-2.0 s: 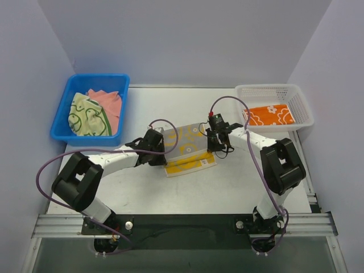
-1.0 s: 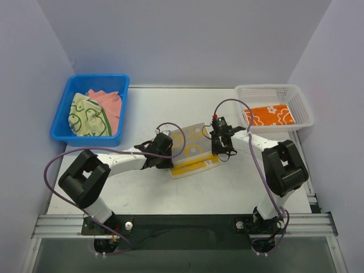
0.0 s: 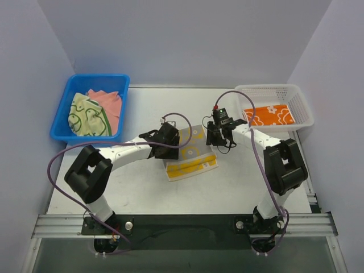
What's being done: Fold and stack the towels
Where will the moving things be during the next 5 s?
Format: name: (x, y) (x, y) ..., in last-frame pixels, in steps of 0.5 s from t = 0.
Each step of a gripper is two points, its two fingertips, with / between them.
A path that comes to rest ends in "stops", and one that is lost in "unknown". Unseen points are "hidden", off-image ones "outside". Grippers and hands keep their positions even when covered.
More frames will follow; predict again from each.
grey and yellow towel: (189, 152) (189, 153) (188, 154) (188, 154) (187, 158) stops
robot's left gripper: (165, 156)/(177, 156) (165, 170)/(176, 171) (165, 175)/(176, 176) (171, 172)/(176, 172) (162, 174)/(169, 174) (167, 139)/(175, 137) (170, 140)/(173, 139) (168, 141)/(170, 140) (164, 141)/(166, 139) (182, 130)/(184, 129) (167, 137)/(169, 135)
robot's right gripper: (208, 143)/(212, 143) (208, 156)/(211, 156) (214, 167)/(216, 166) (209, 155)/(211, 155) (207, 175)/(209, 176) (184, 129)/(196, 132) (183, 130)/(193, 135) (197, 128)/(203, 133) stops

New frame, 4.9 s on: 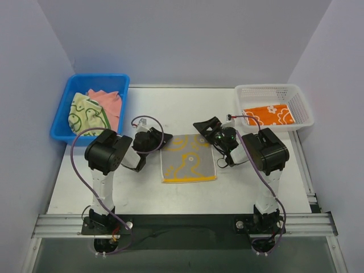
robot's left gripper: (169, 137)/(171, 135) (160, 138)/(162, 136) (159, 124)/(165, 120) (155, 123)/(166, 124) (158, 135)/(167, 137) (159, 135)/(166, 137) (161, 135)/(165, 136) (164, 135)/(164, 135) (163, 136)/(164, 136) (156, 147)/(162, 147) (155, 143)/(164, 146)
robot's right gripper: (197, 126)/(204, 132) (197, 126)/(204, 132) (197, 126)/(208, 131) (213, 126)/(222, 125) (211, 134)/(218, 134) (208, 135)/(214, 134) (208, 136)/(212, 135) (210, 136)/(210, 136) (211, 135)/(211, 135) (208, 137)/(208, 137) (207, 137)/(207, 137)

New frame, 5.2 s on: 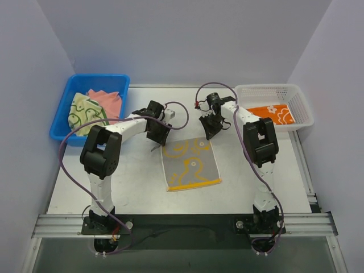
grey and yellow towel: (190, 164) (189, 163) (188, 158) (188, 152) (187, 159) (187, 163) (187, 164) (186, 164) stops
robot's left gripper: (158, 141)/(165, 145) (163, 143)/(164, 143) (163, 136)/(163, 136) (162, 129)/(162, 129) (162, 145)/(162, 145) (160, 163)/(160, 163) (160, 168)/(160, 168) (160, 166)/(160, 166) (159, 168)/(160, 169) (155, 167)/(167, 170) (165, 170)/(171, 170)
robot's right gripper: (207, 138)/(207, 138) (207, 138)/(207, 138) (209, 134)/(209, 134) (212, 125)/(212, 125) (212, 141)/(212, 141) (213, 158)/(213, 158) (212, 164)/(212, 164) (212, 162)/(212, 162) (211, 162)/(211, 162) (206, 161)/(212, 160) (202, 167)/(204, 168)

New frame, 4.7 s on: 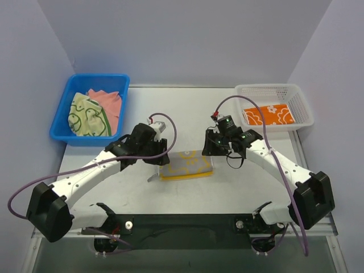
grey and yellow towel: (185, 165) (185, 167) (185, 170) (185, 170) (188, 171) (191, 172) (188, 170) (183, 168) stops
robot's left gripper: (160, 160)/(170, 161) (164, 180)/(168, 180) (161, 173)/(170, 172) (171, 155)/(178, 154) (163, 162)/(168, 159) (173, 158)/(178, 156) (167, 180)/(170, 178) (157, 157)/(173, 154) (198, 168)/(212, 180) (204, 172)/(213, 184) (205, 178)/(206, 180)
robot's right gripper: (202, 153)/(207, 153) (203, 174)/(204, 174) (198, 158)/(208, 162) (186, 146)/(195, 150) (196, 150)/(204, 155) (199, 152)/(207, 156) (214, 162)/(220, 169) (217, 154)/(231, 161) (241, 160)/(257, 171) (242, 165)/(258, 176) (241, 165)/(256, 176)

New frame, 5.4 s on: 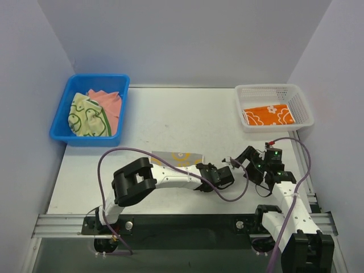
grey and yellow towel: (177, 165) (174, 164) (173, 164) (173, 165) (176, 165) (198, 138) (234, 115) (246, 114) (257, 113) (263, 113) (264, 114)
robot's left gripper: (199, 177)/(199, 177) (196, 170)/(196, 170) (195, 171)/(195, 171) (194, 170)/(194, 170) (190, 162)/(204, 172) (139, 130)/(159, 132) (135, 142)/(153, 144) (134, 146)/(153, 148) stops
robot's right gripper: (230, 163)/(243, 173) (207, 162)/(214, 173) (190, 155)/(196, 167) (186, 157)/(190, 165) (193, 161)/(193, 161) (211, 124)/(212, 124) (244, 97)/(245, 97) (262, 103)/(262, 103) (272, 104)/(272, 104) (278, 104)/(279, 104) (280, 104)/(280, 104)

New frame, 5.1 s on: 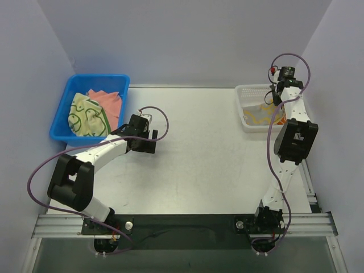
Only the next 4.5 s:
grey and yellow towel: (264, 114) (266, 115) (271, 115) stops
green patterned towel: (89, 117) (89, 117) (89, 117) (89, 117) (89, 117) (89, 117) (89, 118) (111, 130) (149, 151) (187, 172)
robot's left gripper: (135, 147)/(153, 150) (135, 147)/(153, 150) (135, 147)/(153, 150) (136, 147)/(154, 149) (116, 104)/(136, 100) (81, 114)/(96, 106) (89, 116)/(89, 116) (85, 79)/(85, 78) (152, 53)/(153, 52) (156, 172)/(172, 172)
robot's right gripper: (280, 103)/(281, 103) (283, 104)/(284, 104) (280, 103)/(291, 101) (280, 105)/(298, 104) (264, 88)/(286, 93) (234, 121)/(253, 124) (230, 123)/(248, 124) (229, 123)/(247, 124) (233, 123)/(251, 124) (225, 141)/(242, 140)

